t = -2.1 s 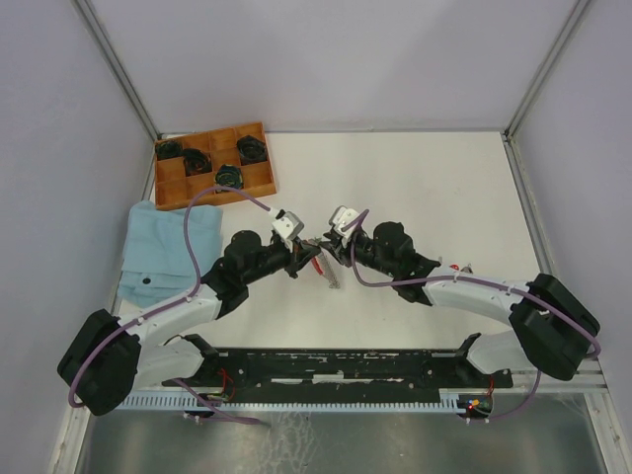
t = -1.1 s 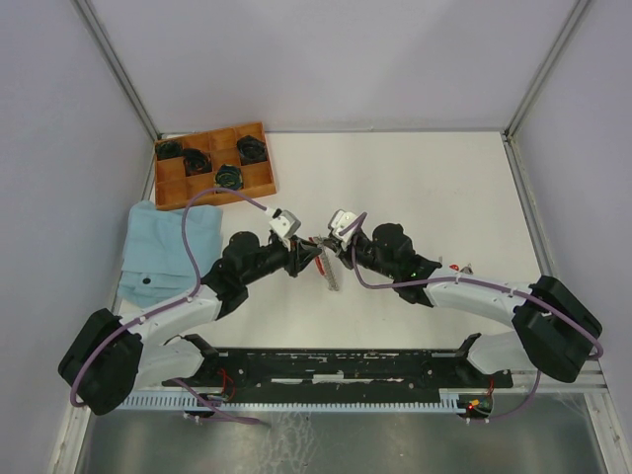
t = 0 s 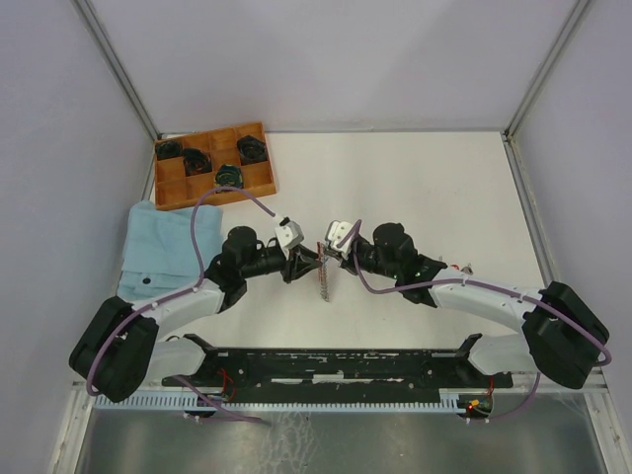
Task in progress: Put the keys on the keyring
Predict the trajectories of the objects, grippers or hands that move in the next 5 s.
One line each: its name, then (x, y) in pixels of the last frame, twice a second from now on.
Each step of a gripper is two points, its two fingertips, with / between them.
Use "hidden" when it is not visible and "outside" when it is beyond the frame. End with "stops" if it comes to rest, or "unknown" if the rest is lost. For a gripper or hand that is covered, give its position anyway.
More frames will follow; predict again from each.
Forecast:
keyring with red tag and metal chain: (323, 272) (323, 273) (323, 274) (323, 268) (325, 262) (321, 270) (318, 276) (322, 281) stops
robot's left gripper: (319, 257)/(322, 262) (320, 256)/(321, 260) (321, 259)/(321, 259) (316, 249)/(316, 249) (307, 245)/(312, 250) (314, 250)/(319, 259) (318, 256)/(320, 260) (319, 263)/(320, 266) stops
robot's right gripper: (325, 250)/(325, 250) (324, 252)/(324, 252) (322, 253)/(322, 253) (320, 244)/(320, 244) (326, 243)/(326, 243) (323, 249)/(323, 249) (321, 253)/(321, 253) (322, 258)/(322, 258) (323, 263)/(323, 263) (325, 265)/(325, 261) (338, 253)/(345, 239)

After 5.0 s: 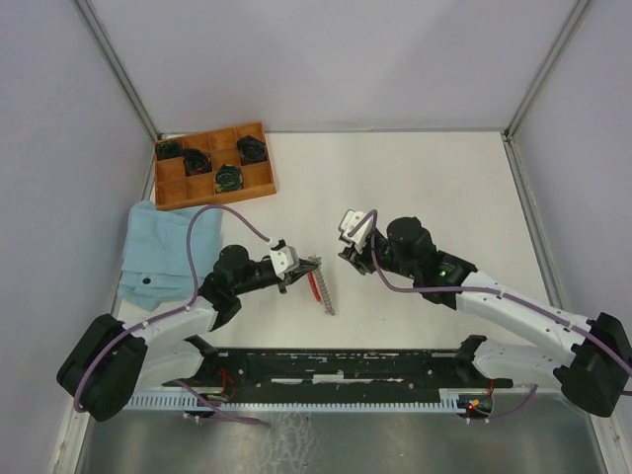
keyring with red tag and metal chain: (320, 284) (322, 279) (323, 276) (322, 273) (320, 268) (320, 266) (317, 265) (310, 262) stops
robot's left gripper: (317, 265)/(317, 265) (320, 262)/(320, 262) (321, 258)/(321, 258) (323, 256)/(323, 256) (319, 251)/(319, 251) (317, 250)/(317, 250) (317, 250)/(317, 250) (307, 245)/(307, 245) stops
robot's right gripper: (339, 253)/(346, 238) (340, 250)/(349, 239) (330, 249)/(340, 240) (324, 258)/(333, 248) (329, 248)/(338, 239) (318, 247)/(324, 241) (317, 244)/(322, 240) (353, 254)/(365, 245) (410, 260)/(427, 257) (444, 264)/(455, 266) (445, 272)/(451, 274)

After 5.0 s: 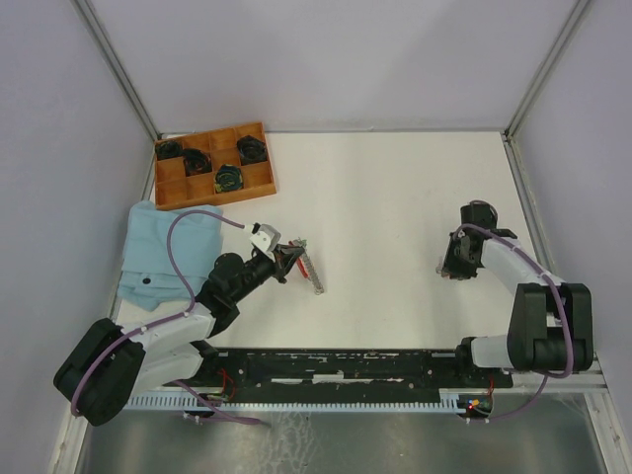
key with red tag: (445, 272) (444, 271) (442, 271) (404, 277) (376, 273) (375, 273) hidden (375, 274) (374, 274) (373, 274) hidden
robot's right gripper: (444, 273)/(450, 276) (443, 272)/(447, 273) (441, 271)/(441, 271) (404, 274)/(404, 274) (372, 263)/(372, 263) (368, 255)/(373, 253) (369, 268)/(375, 265) (367, 262)/(371, 260) (369, 262)/(370, 261) stops

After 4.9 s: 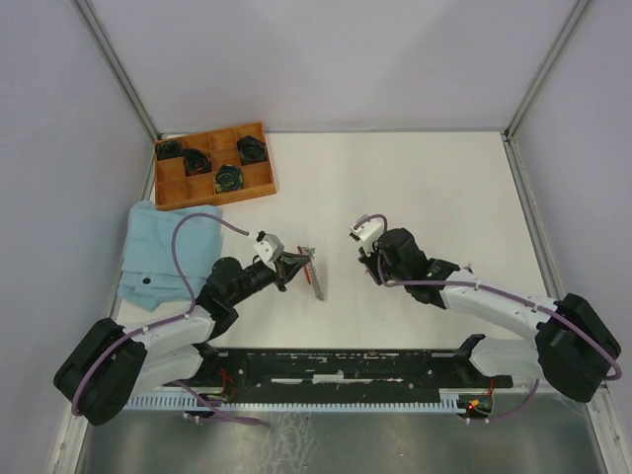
keyring with red tag and metal chain: (311, 272) (317, 277) (316, 282) (316, 284) (319, 284) (321, 285) stops
key with red tag: hidden (355, 272) (349, 280) (340, 281) (338, 276) (337, 275) (334, 275) stops
robot's left gripper: (309, 257)/(309, 257) (317, 266)/(317, 266) (322, 276)/(322, 276) (323, 280)/(323, 280) (321, 267)/(321, 267) (322, 270)/(322, 270) stops
robot's right gripper: (366, 263)/(366, 263) (355, 263)/(355, 263) (344, 279)/(344, 279) (338, 279)/(338, 279) (335, 274)/(335, 274) (334, 271)/(334, 271) (331, 270)/(331, 270) stops

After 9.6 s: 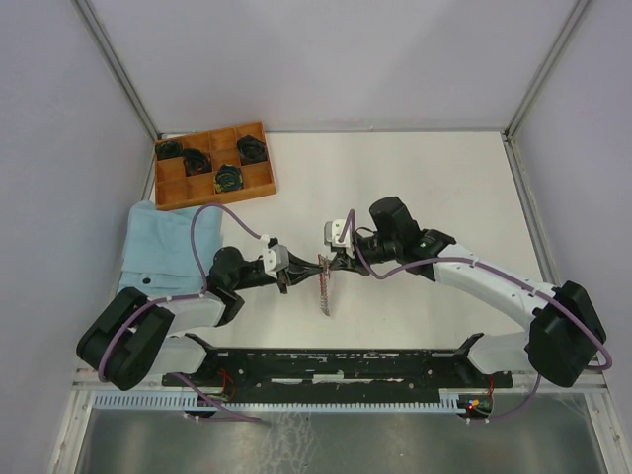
keyring with red tag and metal chain: (324, 283) (324, 284) (324, 287) (322, 291) (321, 285) (320, 275) stops
robot's left gripper: (323, 268)/(323, 268) (324, 268)/(324, 268) (324, 270)/(324, 270) (322, 268)/(322, 268) (321, 263)/(321, 263) (319, 258)/(319, 258) (319, 256)/(319, 256) stops
robot's right gripper: (329, 267)/(329, 267) (329, 267)/(329, 267) (328, 269)/(328, 269) (328, 269)/(328, 269) (328, 266)/(328, 266) (326, 264)/(326, 264) (325, 267)/(326, 262) (325, 268)/(327, 259) (323, 260)/(328, 251) (321, 259)/(325, 253) (325, 256)/(325, 256)

